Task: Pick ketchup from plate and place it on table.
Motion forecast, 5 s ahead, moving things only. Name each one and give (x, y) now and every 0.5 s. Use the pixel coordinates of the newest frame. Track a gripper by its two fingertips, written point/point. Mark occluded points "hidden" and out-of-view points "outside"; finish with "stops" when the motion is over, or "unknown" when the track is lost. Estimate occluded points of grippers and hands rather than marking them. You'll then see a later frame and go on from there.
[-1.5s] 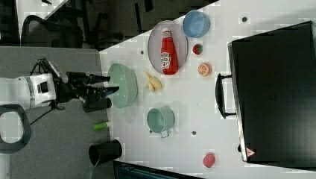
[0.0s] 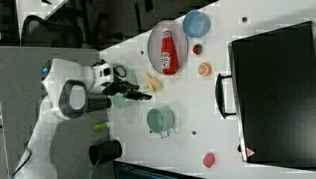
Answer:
red ketchup bottle: (169, 53) (169, 53) (169, 53) (169, 53) (169, 52) (167, 51) (150, 50) (133, 49) (122, 53) (142, 84) (167, 99)
black robot gripper: (139, 88)/(152, 97) (148, 71)/(158, 77) (158, 54)/(165, 57) (161, 50)/(170, 52) (161, 51)/(175, 53) (162, 51)/(177, 52) (146, 52)/(161, 51) (130, 52)/(145, 51) (120, 59)/(135, 56) (139, 91)/(155, 89) (164, 103)/(179, 103)

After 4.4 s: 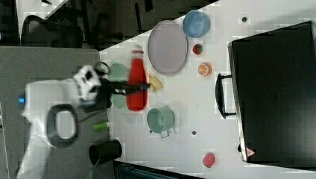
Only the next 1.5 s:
red ketchup bottle: (137, 82) (162, 96) (184, 107) (192, 109)
black robot gripper: (134, 89)/(150, 86) (159, 101)/(174, 100) (178, 108)/(193, 111) (178, 103)/(193, 108)

